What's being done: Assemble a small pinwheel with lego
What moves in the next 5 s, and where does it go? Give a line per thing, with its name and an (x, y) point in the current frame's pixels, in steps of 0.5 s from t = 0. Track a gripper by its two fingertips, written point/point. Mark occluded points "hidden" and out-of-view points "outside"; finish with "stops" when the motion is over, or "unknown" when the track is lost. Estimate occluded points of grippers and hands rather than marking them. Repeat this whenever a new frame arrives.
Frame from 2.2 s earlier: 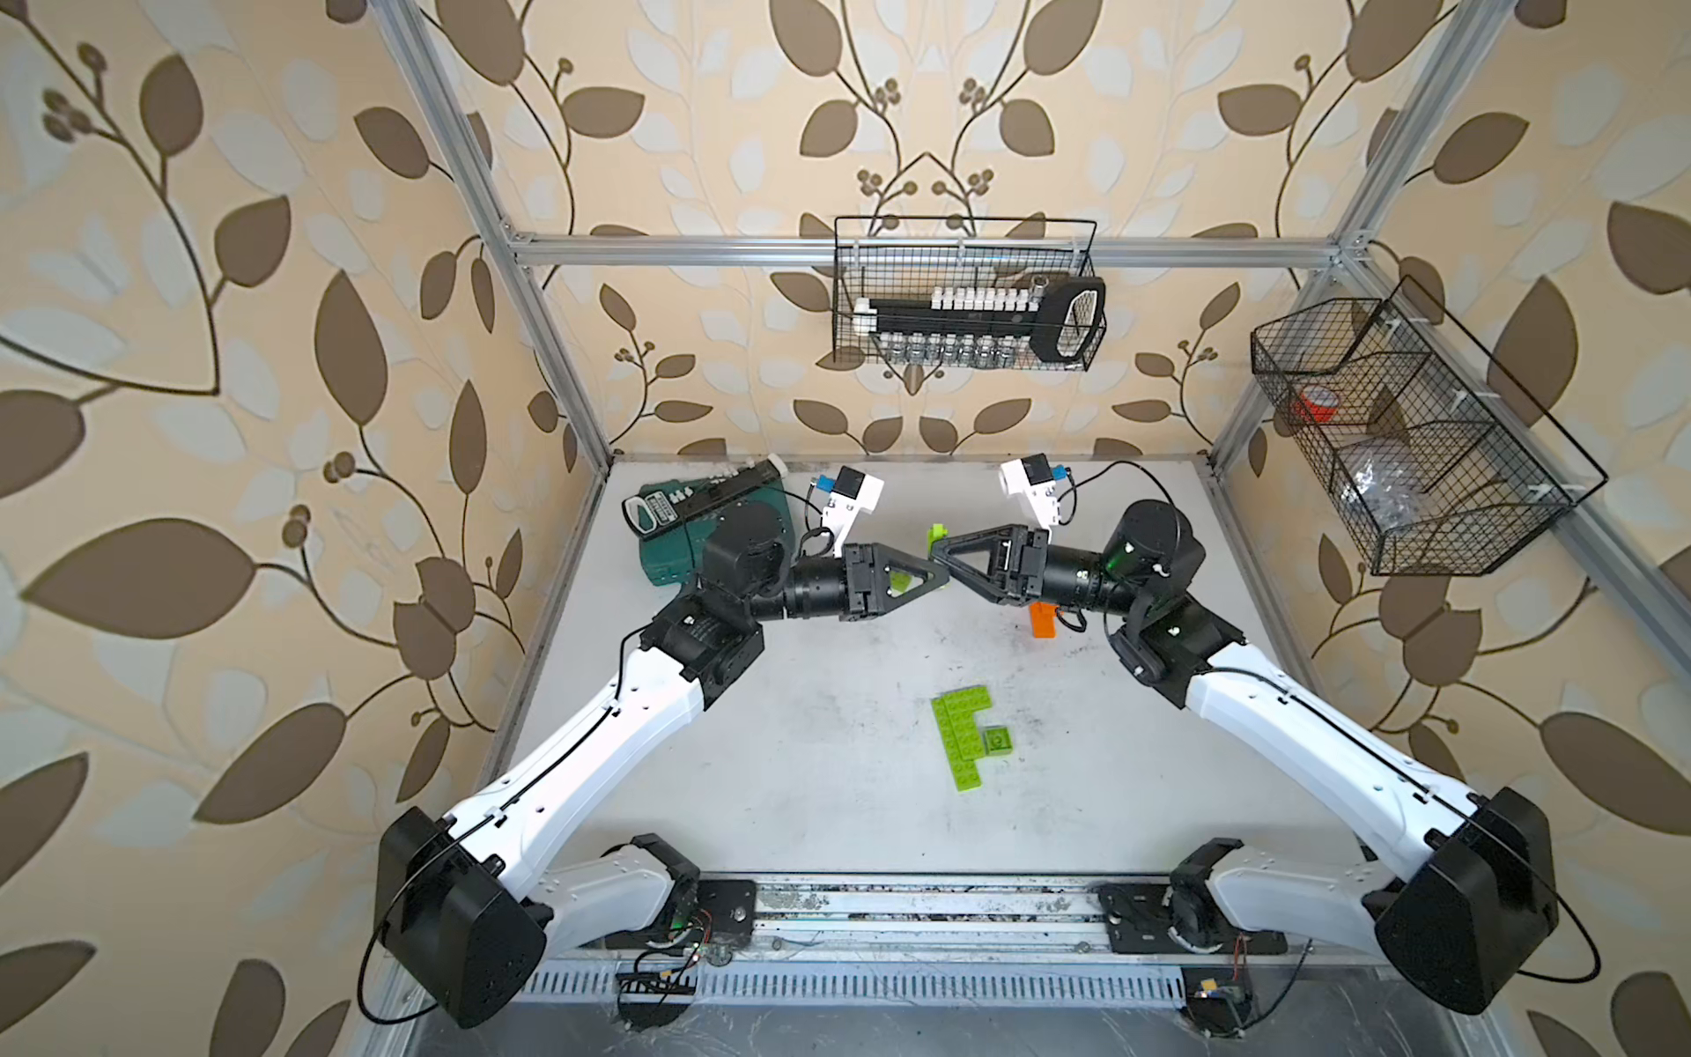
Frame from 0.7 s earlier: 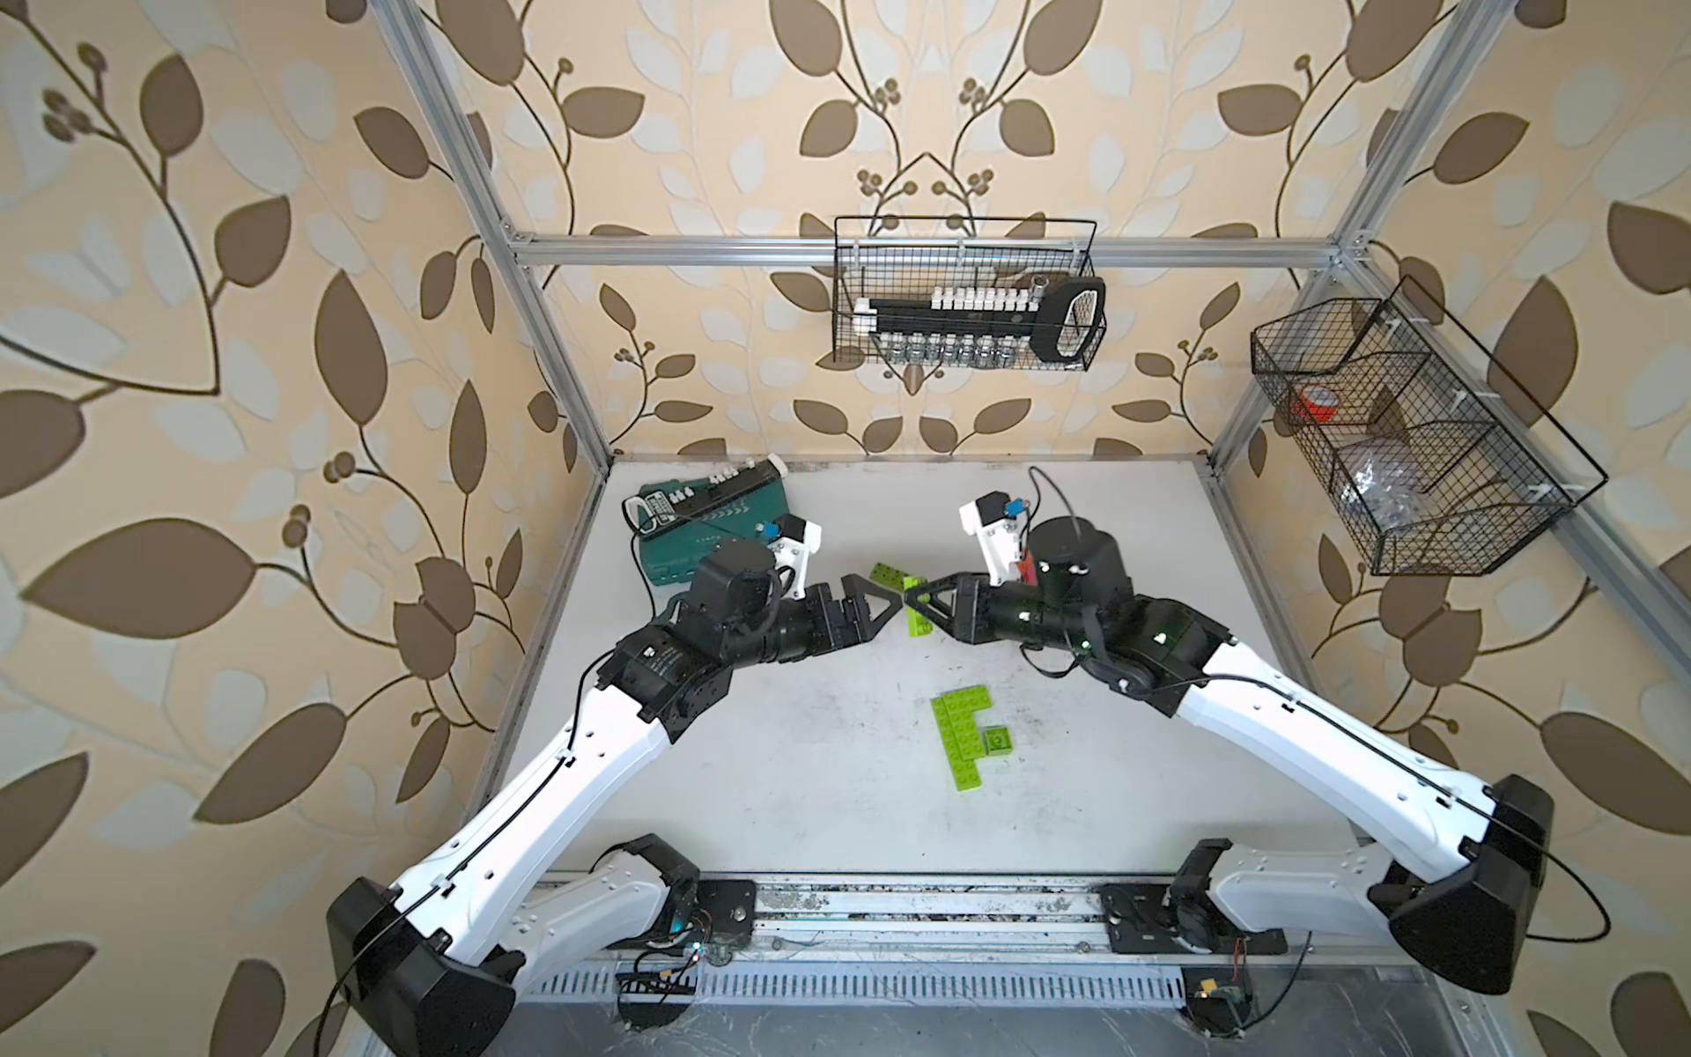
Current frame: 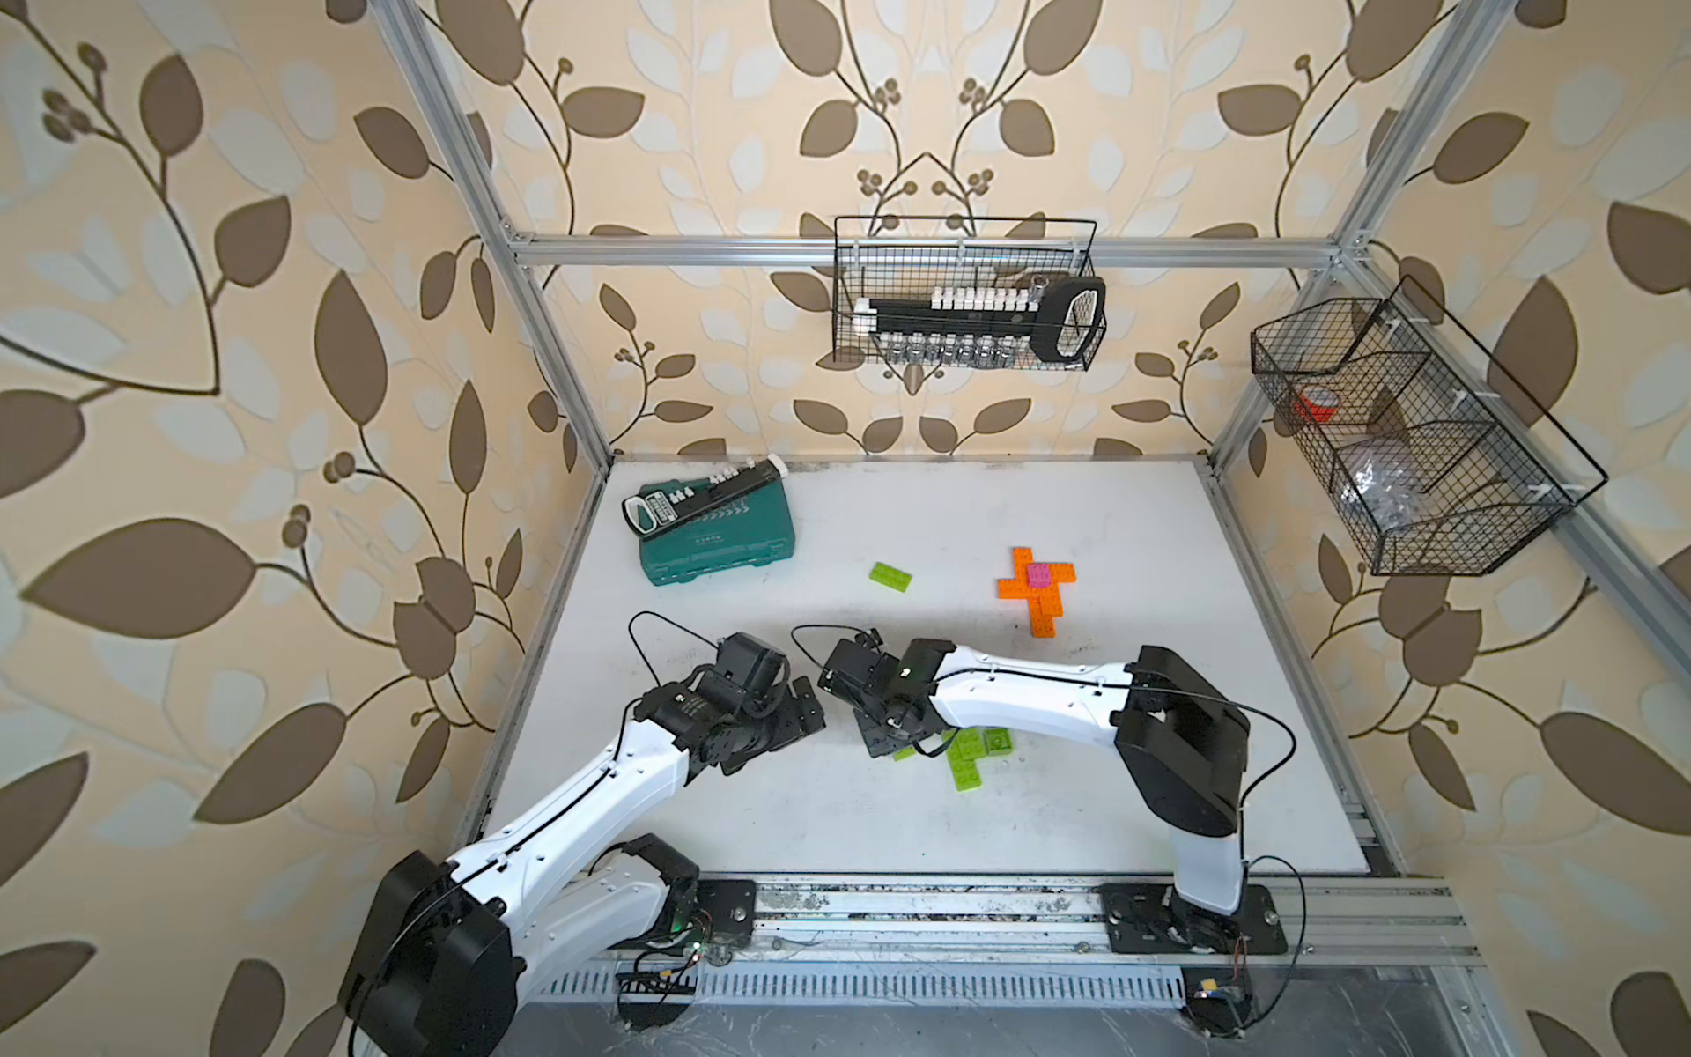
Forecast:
robot's left gripper: (758, 743)/(820, 712) (759, 749)/(820, 719) (793, 760)/(843, 743) (827, 755)/(871, 738) (817, 744)/(853, 717) (818, 744)/(854, 718) (818, 744)/(855, 718) (817, 745)/(854, 720) (804, 747)/(845, 723) (853, 739)/(903, 728) (857, 741)/(907, 732)
robot's right gripper: (887, 730)/(902, 724) (882, 740)/(905, 731) (879, 731)/(904, 723) (914, 745)/(931, 738) (910, 753)/(922, 749) (905, 756)/(915, 752) (907, 754)/(913, 752) (908, 753)/(911, 752) (905, 749)/(907, 749) (934, 708)/(937, 707) (939, 700)/(941, 699)

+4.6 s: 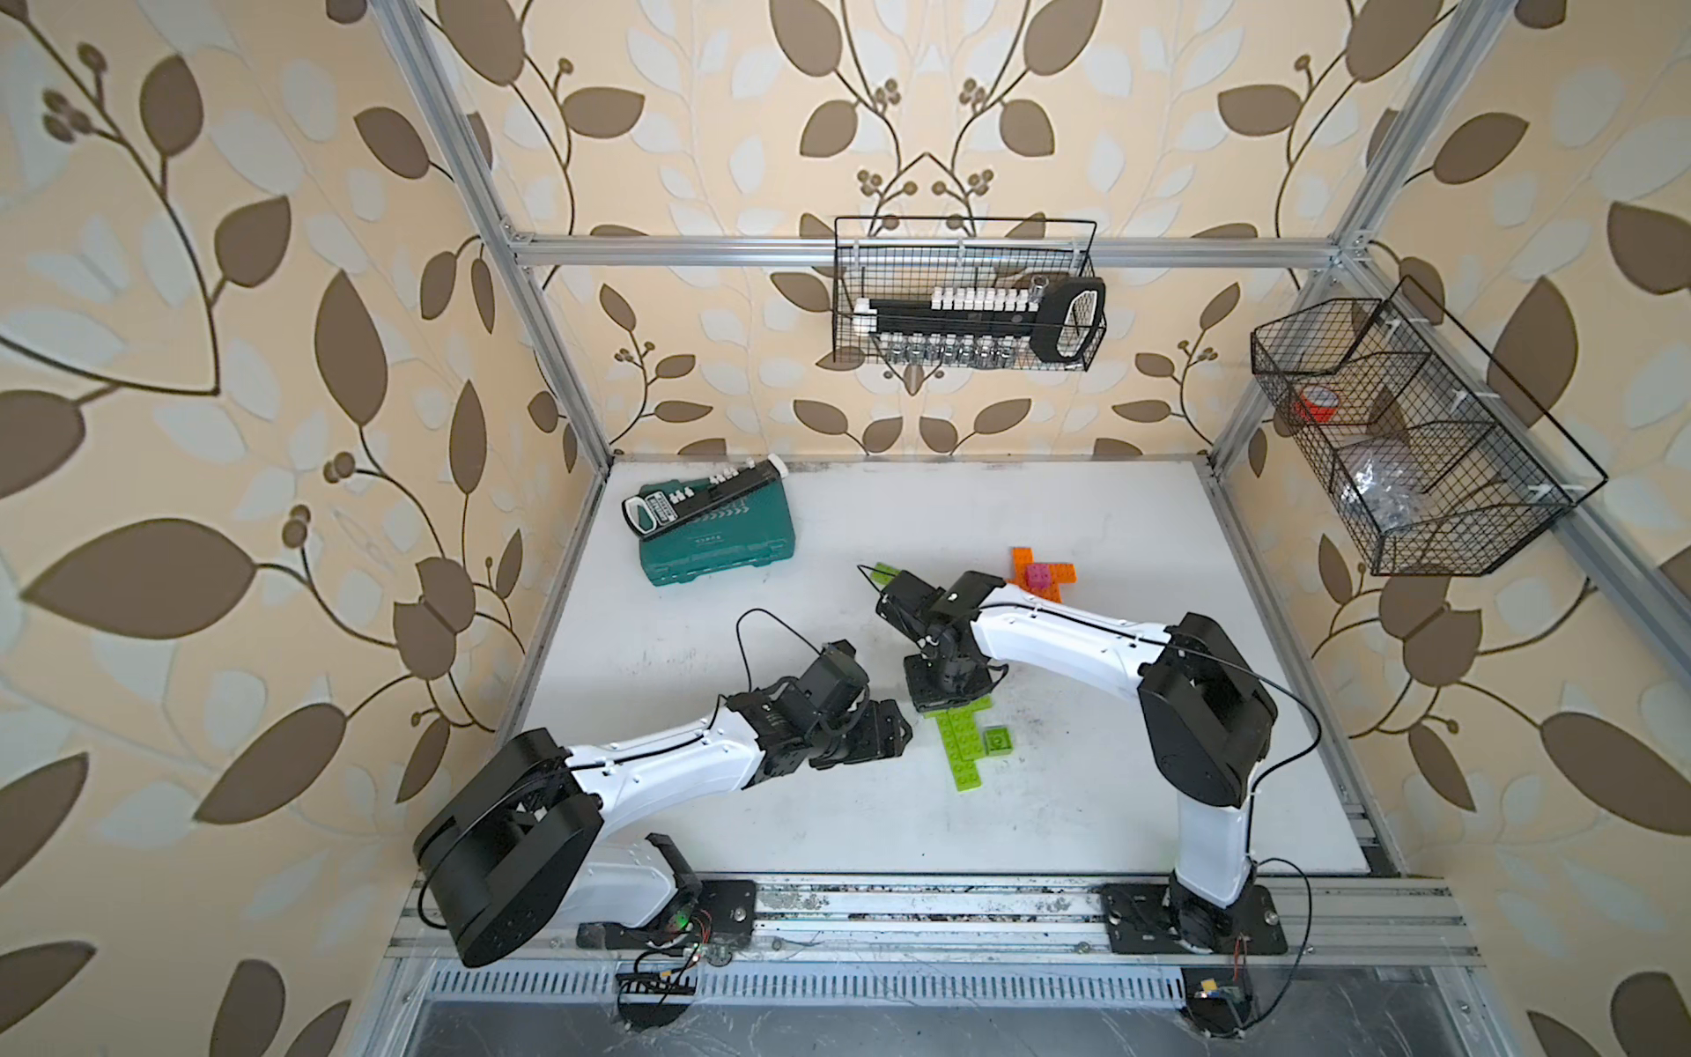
robot's left gripper: (858, 741)/(908, 732) (857, 741)/(907, 732) (857, 741)/(907, 731) (857, 741)/(907, 731) (857, 741)/(907, 732) (853, 741)/(904, 732) (848, 736)/(899, 726) (845, 736)/(896, 727) (823, 681)/(880, 670) (846, 604)/(907, 606) (864, 569)/(917, 582)
robot's right gripper: (938, 703)/(941, 703) (938, 700)/(940, 700) (941, 705)/(943, 705) (942, 708)/(944, 708) (943, 708)/(944, 708) (943, 707)/(944, 707) (943, 709)/(946, 709) (942, 713)/(950, 711) (943, 675)/(967, 671) (978, 657)/(1013, 657) (991, 622)/(1021, 624)

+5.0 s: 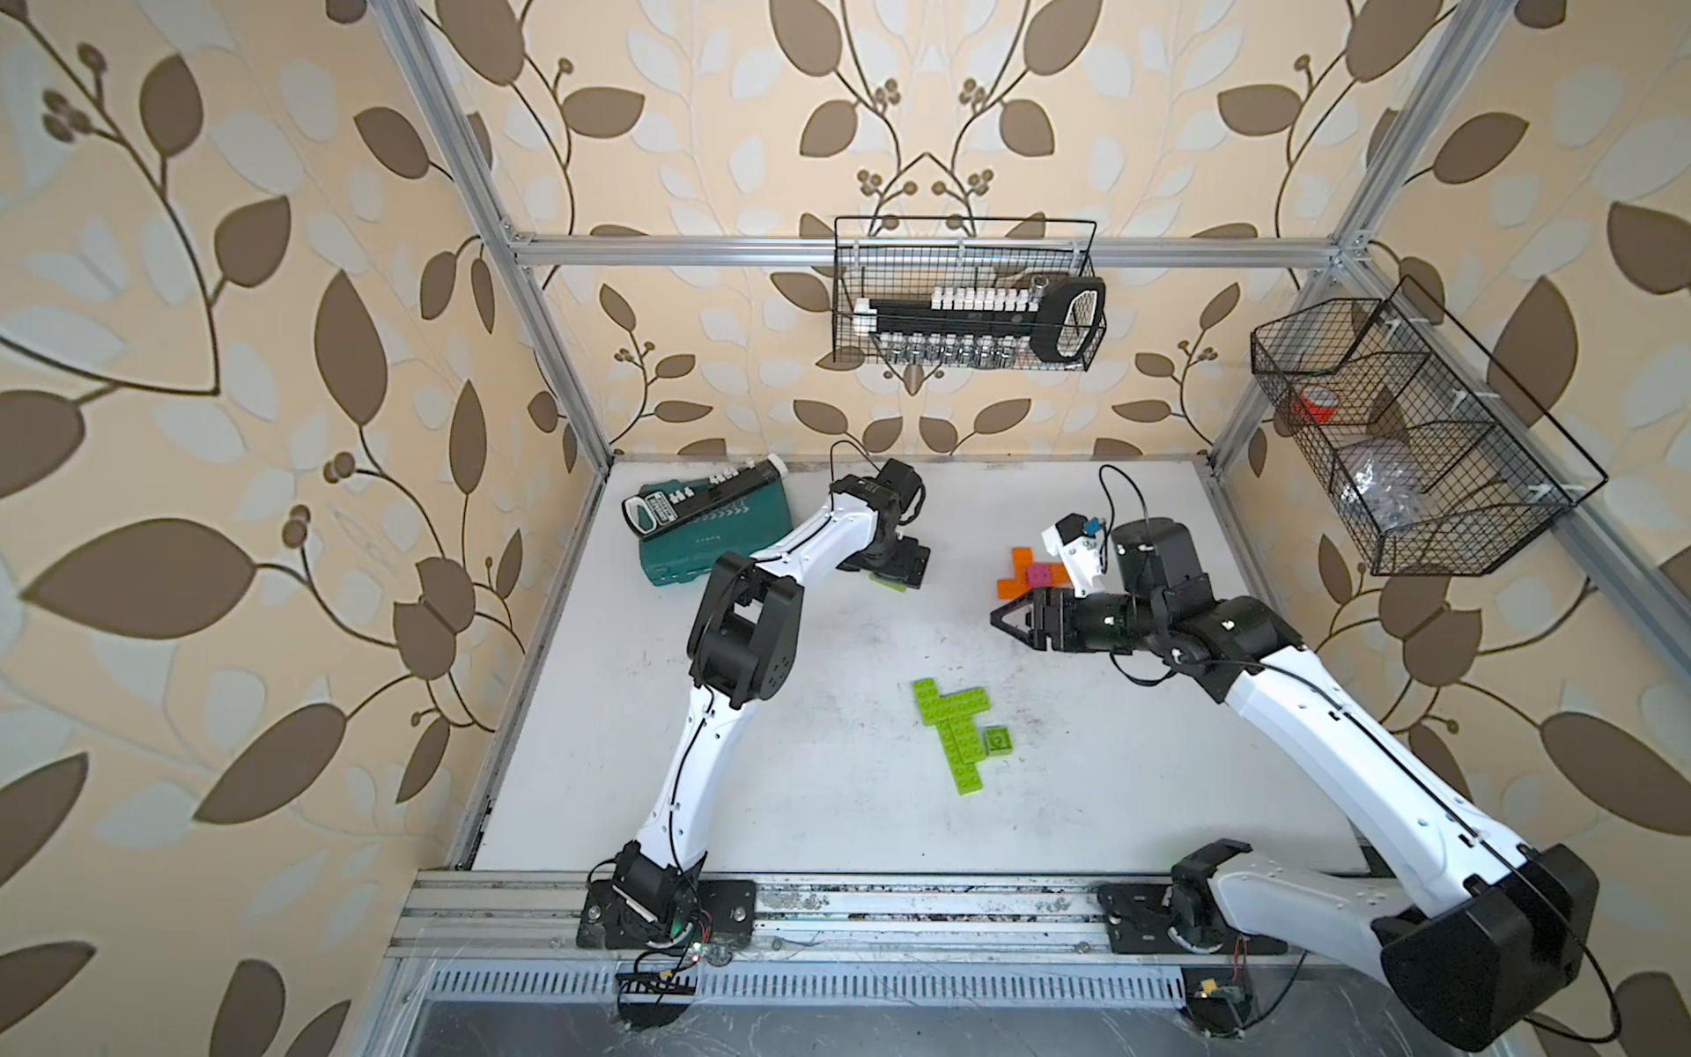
lime green rectangular lego brick: (890, 576) hidden hidden hidden hidden hidden hidden (875, 774) stops
robot's left gripper: (865, 569)/(917, 582) (868, 575)/(911, 591) (873, 575)/(908, 588) (847, 615)/(886, 622) (857, 744)/(903, 746) (849, 784)/(895, 776) (850, 785)/(910, 772) (822, 748)/(876, 731) (800, 761)/(840, 729) (803, 773)/(842, 741) (803, 773)/(842, 742)
robot's right gripper: (994, 619)/(1023, 621) (1004, 617)/(1034, 619) (1009, 622)/(1039, 623) (1019, 622)/(1070, 626) (995, 663)/(1061, 662) (999, 681)/(1065, 685) (1009, 691)/(1075, 697) (937, 737)/(990, 730) (898, 764)/(921, 761) (889, 777)/(902, 775) (892, 771)/(902, 770)

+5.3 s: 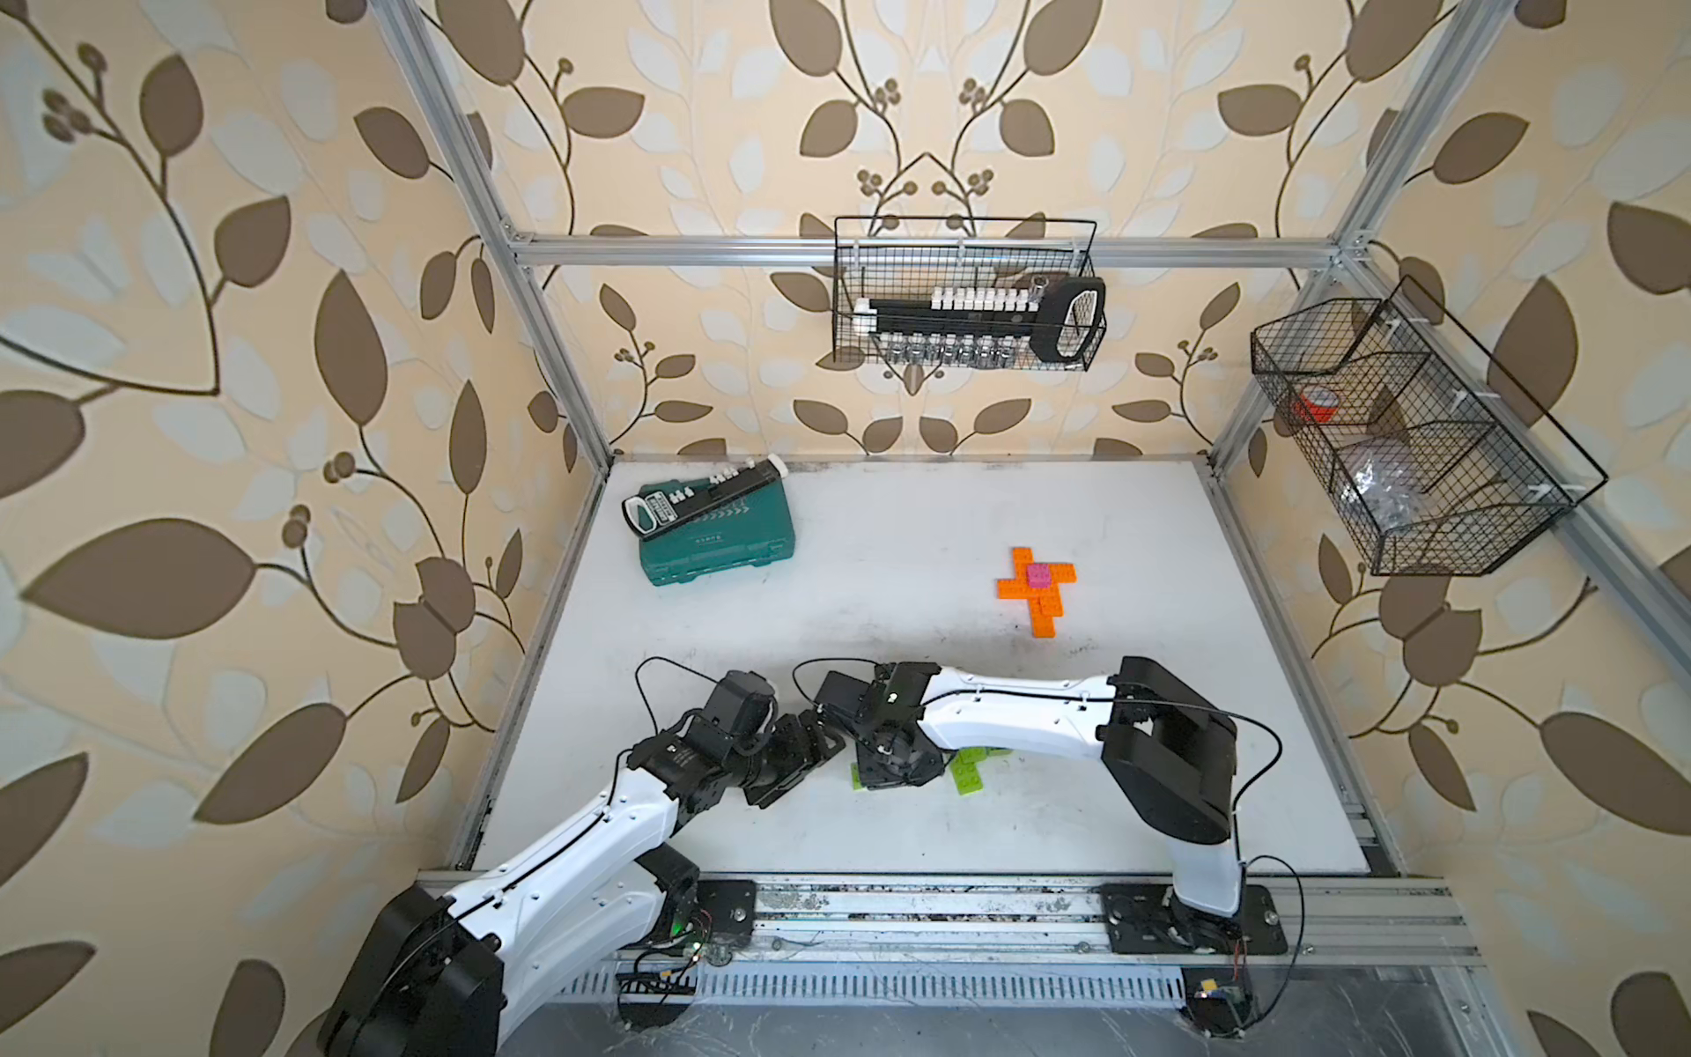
lime green rectangular lego brick: (875, 774) (882, 761) (889, 748) (912, 743) (918, 739) stops
robot's left gripper: (802, 773)/(841, 743) (801, 774)/(840, 744) (797, 768)/(840, 743) (834, 765)/(880, 749) (835, 764)/(882, 748) (835, 763)/(882, 747) (835, 764)/(882, 748) (835, 764)/(882, 748) (839, 759)/(886, 742) (837, 759)/(885, 743) (839, 745)/(891, 736)
robot's right gripper: (892, 773)/(900, 772) (895, 773)/(898, 773) (897, 762)/(898, 762) (934, 737)/(935, 737) (944, 732)/(945, 732) (944, 733)/(945, 733) (949, 728)/(950, 728) (950, 729)/(951, 729) (949, 730)/(951, 729) (948, 733)/(955, 731) (947, 717)/(961, 714)

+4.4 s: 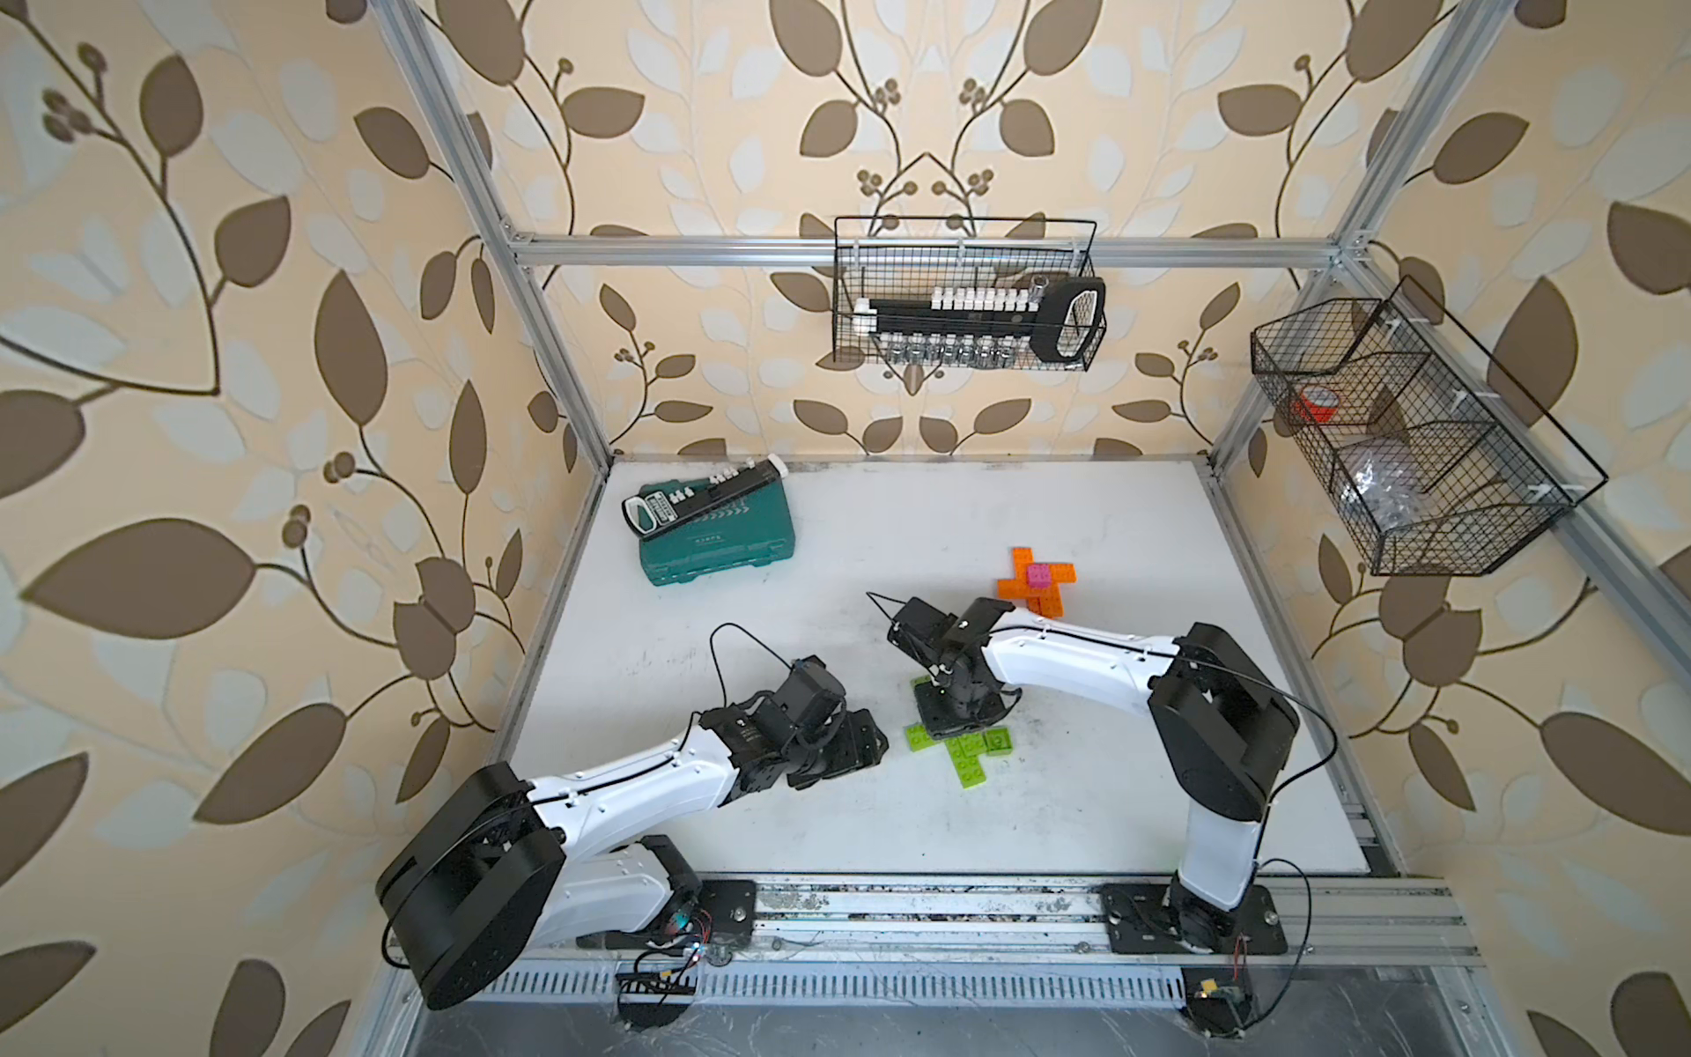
small lime green square lego brick: (996, 740) hidden hidden hidden hidden hidden hidden hidden hidden (938, 563) (956, 576)
robot's left gripper: (837, 760)/(885, 743) (833, 754)/(883, 740) (928, 732)/(977, 754) (987, 715)/(1023, 753) (994, 720)/(1022, 762) (994, 730)/(1010, 758) (996, 733)/(1008, 753) (1008, 689)/(1023, 707) (959, 613)/(976, 631) (932, 555)/(944, 579) (953, 563)/(958, 594)
robot's right gripper: (948, 731)/(954, 730) (945, 725)/(956, 723) (1044, 695)/(1059, 699) (1109, 673)/(1119, 682) (1106, 679)/(1115, 686) (1106, 679)/(1114, 685) (1107, 679)/(1114, 686) (1100, 665)/(1137, 694) (1040, 610)/(1071, 629) (996, 587)/(1011, 599) (970, 570)/(971, 581)

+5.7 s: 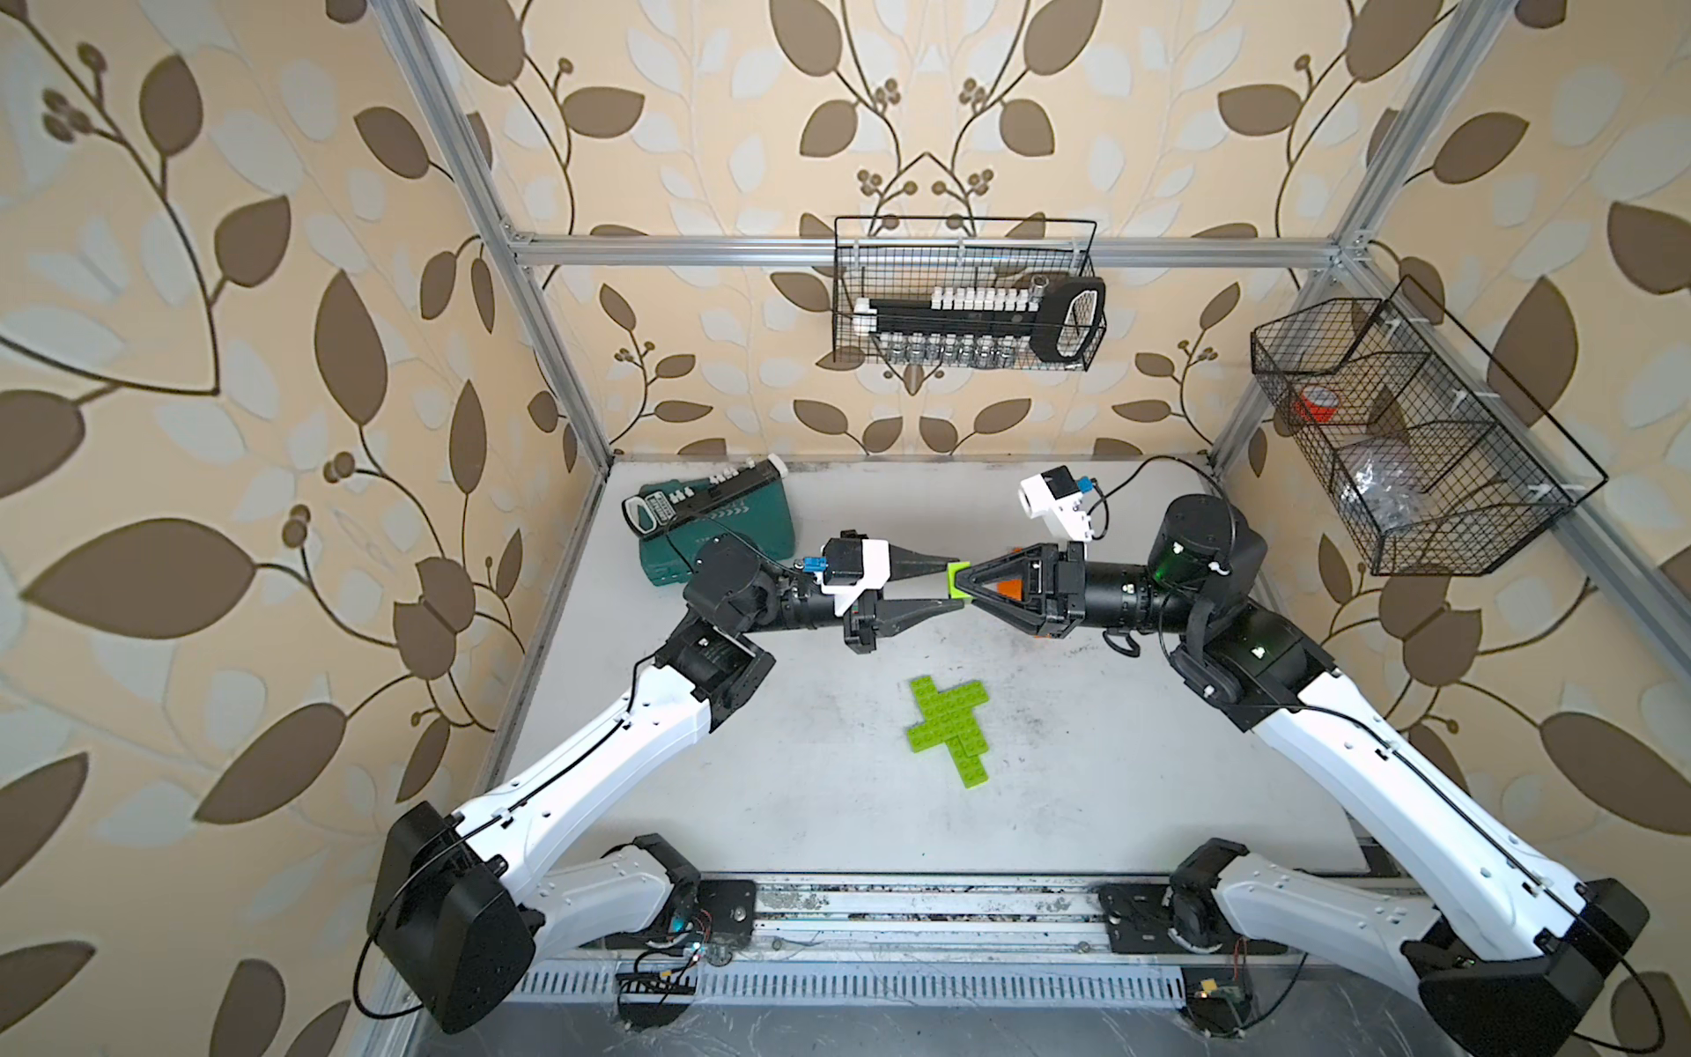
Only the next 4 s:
small lime green square lego brick: (959, 579) (967, 592) hidden hidden hidden hidden hidden (1025, 735) hidden
robot's left gripper: (958, 565)/(961, 598) (957, 533)/(972, 626) (922, 630)/(979, 676) (852, 689)/(921, 698) (853, 717)/(922, 719) (854, 736)/(922, 738) stops
robot's right gripper: (957, 583)/(956, 590) (966, 592)/(970, 597) (1042, 664)/(1060, 665) (1027, 726)/(1044, 726) stops

